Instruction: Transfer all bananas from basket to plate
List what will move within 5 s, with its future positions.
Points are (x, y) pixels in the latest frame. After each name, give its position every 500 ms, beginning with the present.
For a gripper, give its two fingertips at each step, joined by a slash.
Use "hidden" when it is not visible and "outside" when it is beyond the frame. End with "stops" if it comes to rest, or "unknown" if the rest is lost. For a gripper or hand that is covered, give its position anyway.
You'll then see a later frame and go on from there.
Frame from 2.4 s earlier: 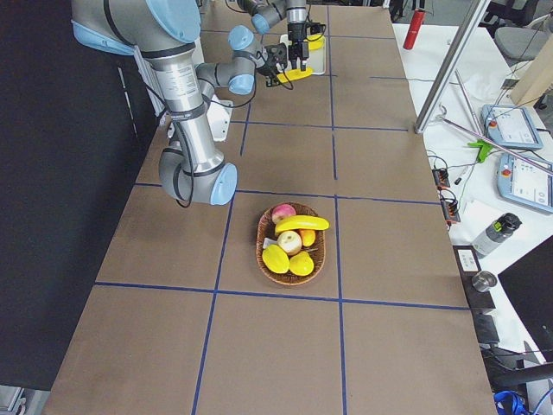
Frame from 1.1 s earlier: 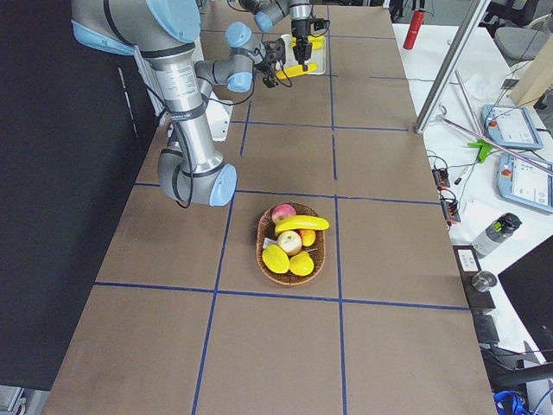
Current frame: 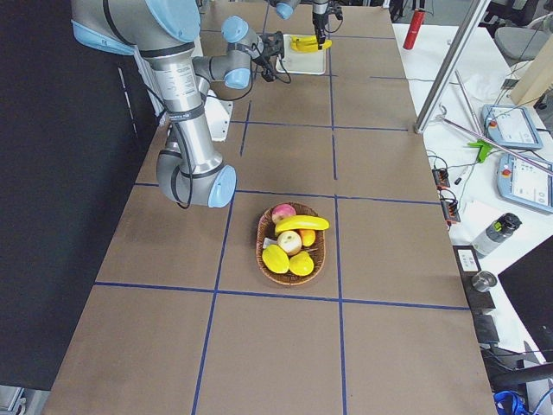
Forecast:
robot's right gripper: (274, 56)/(276, 78) (274, 58)/(276, 80) (274, 60)/(276, 81) (274, 69)/(275, 90) (284, 92)/(283, 112) (283, 142)/(285, 161) (288, 183)/(289, 203) (291, 205)/(292, 225) (291, 214)/(292, 232) (291, 219)/(291, 232) (292, 216)/(292, 224)

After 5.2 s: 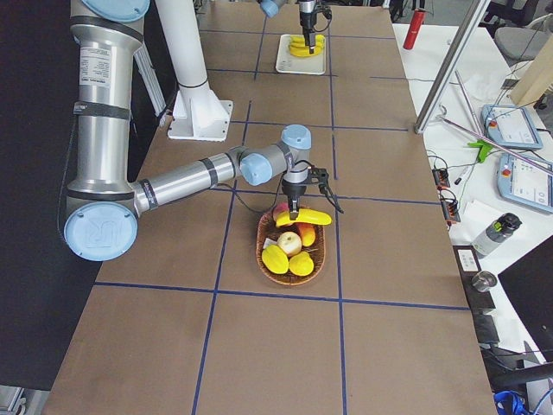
yellow banana: (303, 218) (309, 202) (313, 177) (312, 134) (311, 94) (299, 84) (288, 74) (286, 72) (287, 72) (288, 71) (297, 65)
robot's left gripper: (308, 47)/(312, 54) (308, 47)/(312, 54) (308, 47)/(312, 54) (307, 50)/(313, 54) (304, 53)/(311, 50) (298, 58)/(303, 53) (292, 70)/(297, 66) (289, 77)/(294, 74) (290, 78)/(291, 77) (293, 77)/(294, 76) (309, 74)/(311, 74)
robot's right gripper: (292, 212)/(293, 219) (295, 207)/(296, 215) (304, 158)/(306, 167) (304, 101)/(304, 111) (286, 80)/(287, 89) (273, 74)/(274, 83) (270, 70)/(271, 79) (270, 69)/(271, 78) (270, 69)/(271, 78) (269, 59)/(271, 79) (266, 58)/(269, 81)

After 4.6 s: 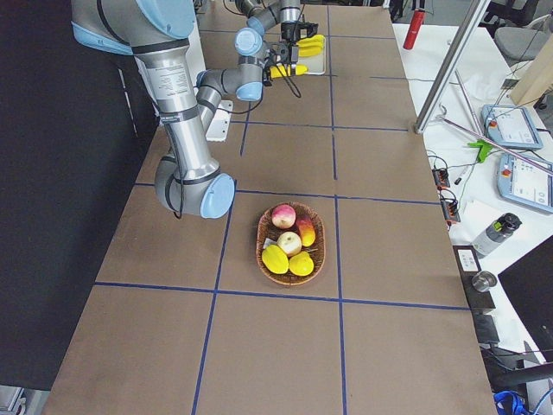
yellow banana: (289, 71) (299, 63) (305, 57) (302, 56) (303, 58) stops
robot's left gripper: (295, 76)/(297, 75) (311, 72)/(313, 73) (311, 59)/(312, 62) (308, 57)/(309, 60) (308, 53)/(311, 62) (310, 38)/(312, 47) (317, 5)/(315, 15) outside outside stops
robot's right gripper: (268, 57)/(271, 80) (267, 59)/(269, 82) (280, 73)/(281, 97) (293, 90)/(292, 112) (298, 97)/(297, 119) (307, 125)/(311, 144) (321, 171)/(330, 194) (310, 227)/(321, 255) (295, 245)/(303, 276) (288, 258)/(293, 290) (284, 271)/(286, 305)

